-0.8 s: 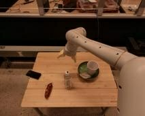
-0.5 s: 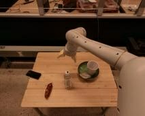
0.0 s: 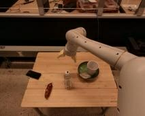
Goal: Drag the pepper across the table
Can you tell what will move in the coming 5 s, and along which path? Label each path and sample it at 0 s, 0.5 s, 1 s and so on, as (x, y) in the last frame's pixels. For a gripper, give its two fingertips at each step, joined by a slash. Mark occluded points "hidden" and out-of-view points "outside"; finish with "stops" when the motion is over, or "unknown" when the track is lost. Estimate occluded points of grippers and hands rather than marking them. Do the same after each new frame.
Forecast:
dark red pepper: (48, 91) (48, 91) (48, 91) (48, 91) (48, 91) (48, 91) (48, 91) (48, 91) (48, 91) (47, 92) (47, 95)
robot's right gripper: (74, 61)/(59, 58) (74, 61)/(59, 58) (74, 61)/(59, 58) (71, 63)/(56, 60) (56, 71)/(40, 74) (52, 81)/(36, 84) (53, 83)/(37, 86) (53, 85)/(38, 88) (52, 86)/(42, 88) (49, 87)/(41, 89) (49, 90)/(41, 91)

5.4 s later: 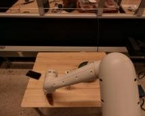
dark red pepper: (49, 97) (54, 98) (58, 98) (64, 98) (69, 98) (73, 98) (77, 98) (81, 97) (85, 96) (88, 96) (90, 96)
robot's right gripper: (51, 91)/(44, 93) (57, 92)/(49, 94) (61, 93)/(53, 94) (67, 92)/(60, 92) (72, 92)/(64, 92) (75, 92)/(68, 92) (80, 92)/(73, 92) (85, 92)/(77, 91) (88, 92)/(81, 90) (92, 92)/(85, 90) (94, 92)/(87, 90)

